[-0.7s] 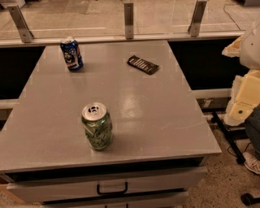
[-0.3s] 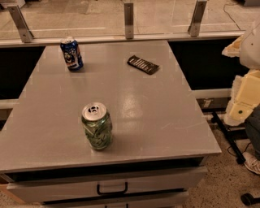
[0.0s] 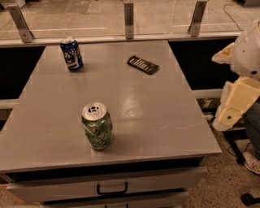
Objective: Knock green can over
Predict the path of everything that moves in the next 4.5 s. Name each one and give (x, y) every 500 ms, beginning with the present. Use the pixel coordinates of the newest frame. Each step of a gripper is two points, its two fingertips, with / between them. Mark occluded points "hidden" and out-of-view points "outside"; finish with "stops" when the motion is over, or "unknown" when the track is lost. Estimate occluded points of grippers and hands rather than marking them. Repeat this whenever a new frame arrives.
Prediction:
green soda can: (97, 126) (97, 126) (97, 126) (97, 126) (97, 126) (96, 125) (88, 116) (80, 103) (80, 93) (71, 100)
robot gripper: (212, 59)/(217, 126) (176, 69)/(179, 133) (141, 77)/(141, 139) (114, 83)/(110, 148) (100, 85)/(92, 150) (98, 80)/(88, 140) (93, 64)/(77, 118) (94, 47)/(69, 96) (106, 37)/(78, 85) (128, 32)/(110, 85)

